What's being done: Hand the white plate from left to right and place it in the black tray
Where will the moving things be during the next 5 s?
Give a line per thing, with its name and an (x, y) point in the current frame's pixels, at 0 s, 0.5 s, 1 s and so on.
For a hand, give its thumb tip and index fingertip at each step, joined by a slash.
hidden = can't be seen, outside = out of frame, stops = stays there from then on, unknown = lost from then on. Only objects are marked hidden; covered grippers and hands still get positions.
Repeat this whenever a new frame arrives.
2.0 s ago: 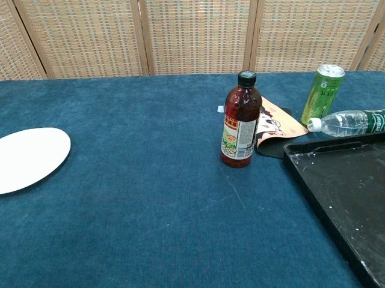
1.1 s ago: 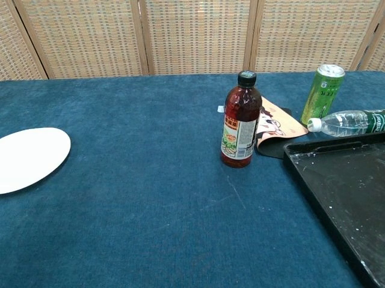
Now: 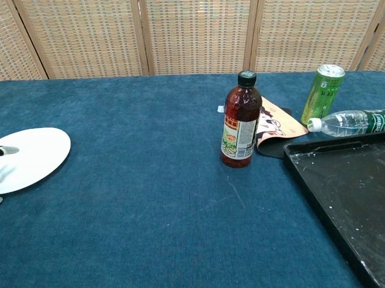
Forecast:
white plate: (16, 161) (17, 158) (19, 145) (38, 117) (107, 112) (186, 156) (188, 196) (167, 203) stops
left robot hand: (2, 199)/(18, 150) (12, 185)/(25, 152) (9, 155)/(7, 151) (11, 107)/(16, 103) (71, 96)/(79, 94) (146, 130)/(155, 131) (150, 200)/(211, 143) (90, 174)/(148, 99) (28, 133)/(67, 61) outside outside
right robot hand: outside outside outside outside outside outside outside outside outside (384, 177)/(313, 111) (269, 237)/(184, 186)

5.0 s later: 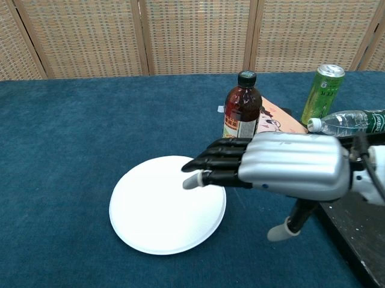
white plate: (168, 205) (168, 205) (168, 205) (161, 196) (153, 181) (146, 175) (154, 128) (231, 44) (326, 47) (371, 108) (377, 143)
right robot hand: (269, 237)/(184, 186) (223, 243)/(152, 207) (209, 248)/(145, 218) (189, 230)/(148, 207) (175, 196)/(164, 189) (167, 178)/(165, 176) (181, 117)/(178, 115) outside outside outside (384, 168)/(384, 138)

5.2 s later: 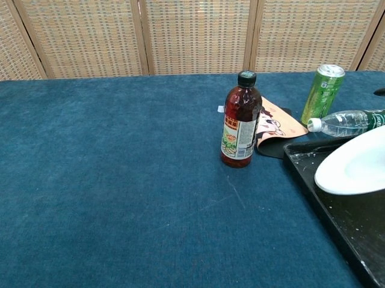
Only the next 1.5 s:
white plate: (379, 157) (384, 181) (383, 190) (383, 190)

